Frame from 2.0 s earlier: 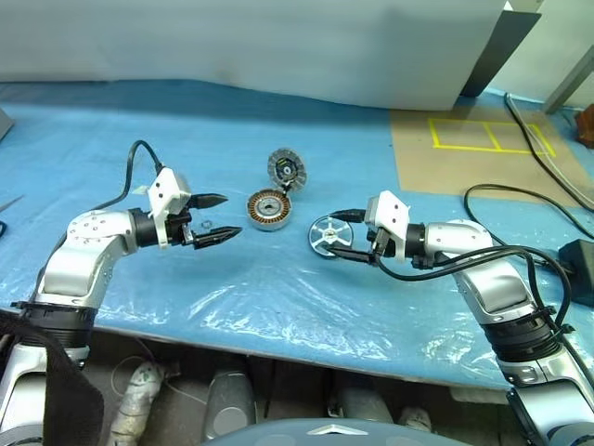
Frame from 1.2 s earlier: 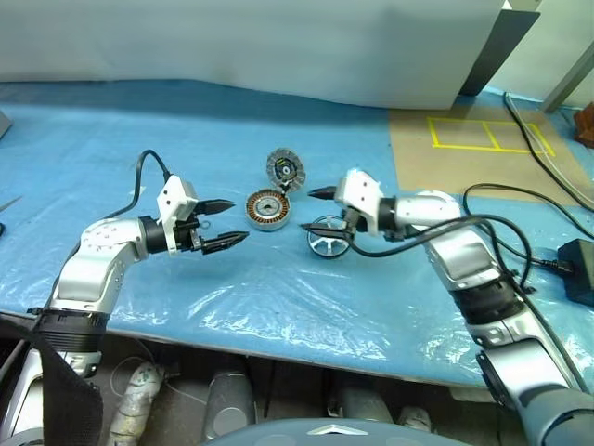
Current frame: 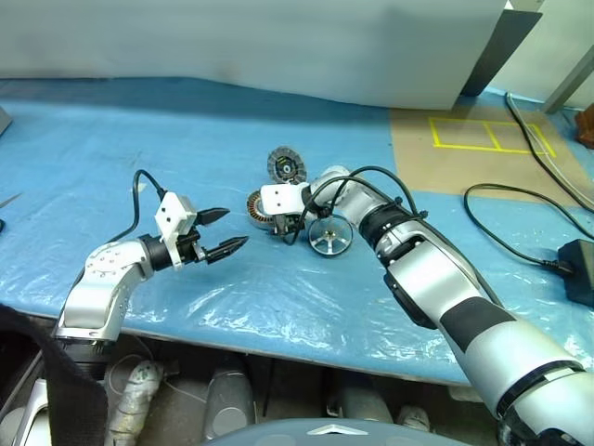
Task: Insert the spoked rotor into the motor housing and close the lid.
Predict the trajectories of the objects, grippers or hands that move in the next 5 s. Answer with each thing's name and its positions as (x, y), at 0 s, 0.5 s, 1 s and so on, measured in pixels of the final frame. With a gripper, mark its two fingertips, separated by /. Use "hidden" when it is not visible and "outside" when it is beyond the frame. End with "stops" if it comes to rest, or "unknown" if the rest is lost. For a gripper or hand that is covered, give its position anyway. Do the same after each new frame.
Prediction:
motor housing with copper coils: (268, 208) (265, 207) (265, 208) (264, 209) (264, 217) (264, 256) (267, 268) (268, 261) (269, 261) (269, 261) (275, 260)
round metal motor lid: (287, 167) (283, 166) (283, 167) (282, 168) (278, 174) (271, 205) (268, 217) (267, 210) (267, 210) (268, 211) (274, 210)
left gripper: (230, 210)/(249, 237) (236, 212)/(254, 239) (236, 212)/(254, 239) (236, 213)/(254, 239) (236, 212)/(253, 238) (235, 214)/(253, 240) (237, 215)/(255, 241) (242, 214)/(259, 241) (234, 211)/(254, 236) (197, 198)/(225, 214) (196, 210)/(225, 210)
right gripper: (267, 206)/(267, 232) (268, 205)/(274, 230) (266, 206)/(271, 230) (265, 208)/(269, 231) (265, 216)/(275, 236) (265, 253)/(280, 274) (267, 267)/(284, 286) (267, 256)/(288, 278) (281, 240)/(299, 274) (319, 220)/(310, 253) (329, 229)/(317, 256)

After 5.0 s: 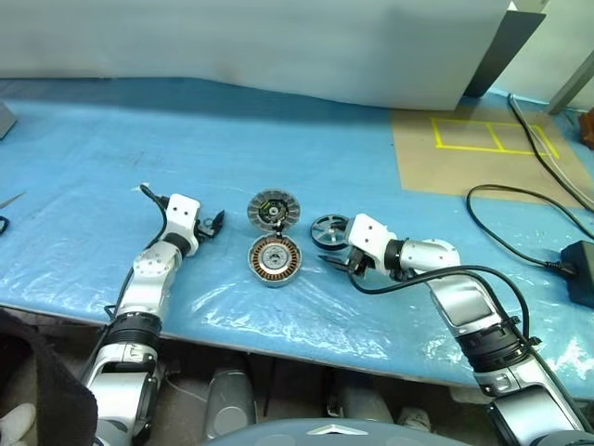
small metal ring: (208, 222) (208, 225) (208, 228) (209, 231) (237, 233) (271, 242) (274, 258) (278, 260) (281, 262) (278, 262) (275, 262)
left gripper: (196, 210)/(225, 210) (199, 222)/(231, 221) (207, 226)/(230, 227) (214, 230)/(228, 232) (234, 229)/(243, 237) (268, 237)/(276, 247) (272, 253)/(279, 264) (276, 254)/(282, 266) (280, 256)/(286, 268) (278, 253)/(284, 268) (275, 252)/(284, 269)
right gripper: (329, 229)/(317, 256) (334, 229)/(322, 259) (335, 230)/(323, 260) (335, 230)/(323, 262) (339, 228)/(327, 259) (341, 229)/(329, 261) (344, 232)/(332, 264) (345, 233)/(332, 265) (346, 234)/(333, 266) (343, 228)/(331, 261) (340, 221)/(328, 255)

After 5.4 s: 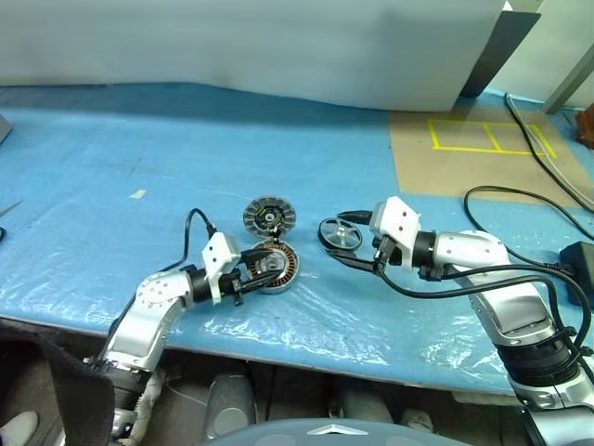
left gripper: (274, 251)/(283, 270) (257, 261)/(265, 283) (250, 262)/(259, 284) (251, 260)/(261, 282) (255, 256)/(265, 278) (257, 256)/(265, 278) (256, 256)/(264, 278) (255, 256)/(263, 277) (250, 259)/(260, 280) stops
right gripper: (337, 216)/(326, 251) (306, 236)/(300, 263) (280, 261)/(279, 276) (266, 266)/(268, 276) (265, 253)/(266, 263) (264, 242)/(265, 251) (264, 255)/(265, 261) (265, 257)/(265, 262) (264, 250)/(265, 256) (260, 242)/(261, 246) (261, 248)/(262, 253)

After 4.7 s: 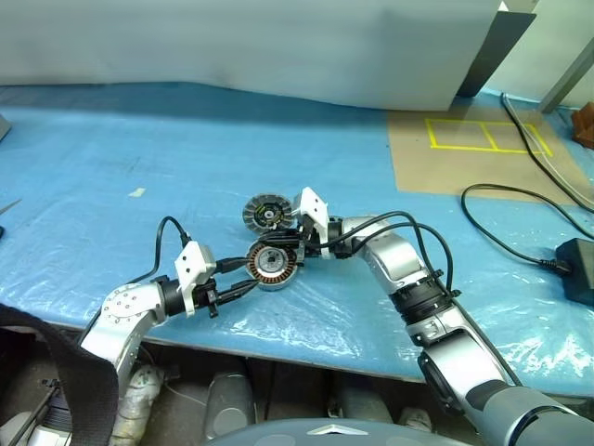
spoked rotor: (337, 234) (337, 234) (338, 234) (337, 234) (339, 234) (337, 233) (335, 231) (335, 231) (333, 233) (325, 239) (293, 242)
left gripper: (250, 259)/(260, 281) (250, 261)/(260, 281) (255, 255)/(265, 275) (260, 247)/(271, 268) (262, 246)/(272, 267) (266, 249)/(275, 269) (265, 255)/(273, 277) (263, 258)/(270, 280) (259, 263)/(267, 284) (257, 259)/(265, 280) (249, 252)/(258, 273)
right gripper: (258, 238)/(259, 242) (263, 256)/(265, 261) (263, 248)/(264, 254) (261, 240)/(262, 244) (285, 227)/(289, 239) (326, 209)/(337, 240) (331, 209)/(347, 240) (329, 216)/(344, 242) (330, 225)/(337, 242) (324, 228)/(330, 242) (293, 230)/(300, 246)

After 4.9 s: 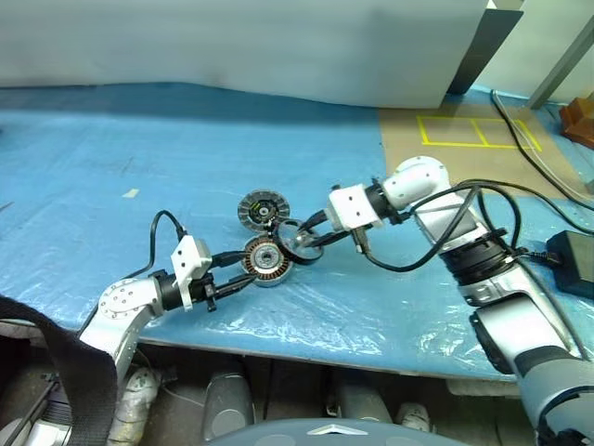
spoked rotor: (299, 242) (269, 244) (273, 242) (272, 249) (272, 247) (273, 248) (270, 254) (268, 257) (269, 257) (273, 256) (274, 256)
left gripper: (251, 253)/(259, 274) (242, 250)/(252, 270) (242, 246)/(252, 268) (247, 249)/(257, 269) (249, 247)/(259, 269) (253, 245)/(263, 266) (237, 260)/(246, 282) (223, 261)/(231, 281) (224, 227)/(235, 242) (222, 171)/(239, 178) (253, 160)/(262, 160)
right gripper: (298, 230)/(305, 245) (273, 231)/(277, 247) (277, 230)/(280, 246) (278, 238)/(281, 255) (276, 236)/(279, 252) (276, 231)/(281, 264) (275, 228)/(281, 263) (268, 234)/(271, 256) (264, 244)/(265, 249) (282, 246)/(283, 251) (314, 256)/(314, 259)

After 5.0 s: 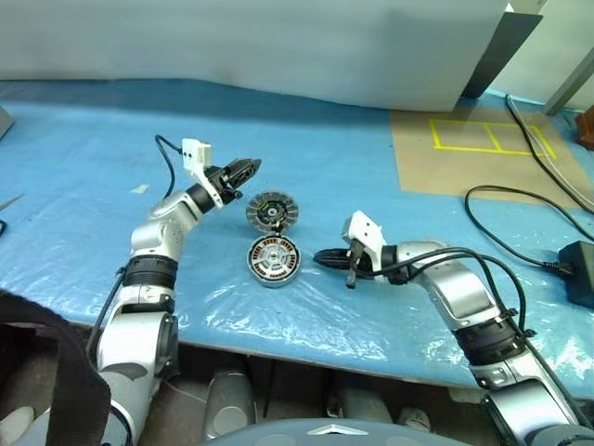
round metal motor lid: (272, 212) (279, 216) (280, 237) (280, 258) (280, 255) (278, 256) (275, 256) (271, 255) (268, 255) (277, 251) (273, 249)
left gripper: (253, 160)/(262, 160) (288, 190)/(291, 194) (285, 236)/(288, 240) (283, 282)/(285, 286) (269, 262)/(271, 267) (247, 250)/(250, 254) (233, 242)/(236, 246) (235, 242)/(237, 246) (237, 243)/(239, 246) (248, 242)/(251, 244) (249, 242)/(251, 246)
right gripper: (314, 256)/(314, 259) (327, 266)/(328, 269) (329, 257)/(330, 261) (332, 249)/(332, 253) (315, 235)/(313, 251) (294, 232)/(291, 264) (279, 231)/(275, 271) (273, 234)/(270, 271) (268, 236)/(265, 271) (278, 231)/(274, 265) (275, 230)/(268, 262)

